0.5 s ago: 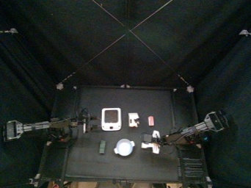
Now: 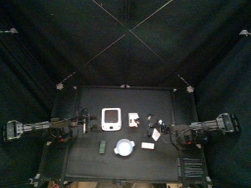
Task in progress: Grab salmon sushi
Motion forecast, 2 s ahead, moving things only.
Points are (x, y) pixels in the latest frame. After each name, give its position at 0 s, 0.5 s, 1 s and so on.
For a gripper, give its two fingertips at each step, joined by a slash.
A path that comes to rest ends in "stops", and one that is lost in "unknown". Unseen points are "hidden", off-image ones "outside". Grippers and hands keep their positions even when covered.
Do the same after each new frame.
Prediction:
right gripper: (147, 134)/(151, 125) (148, 127)/(152, 117) (149, 125)/(151, 117) stops

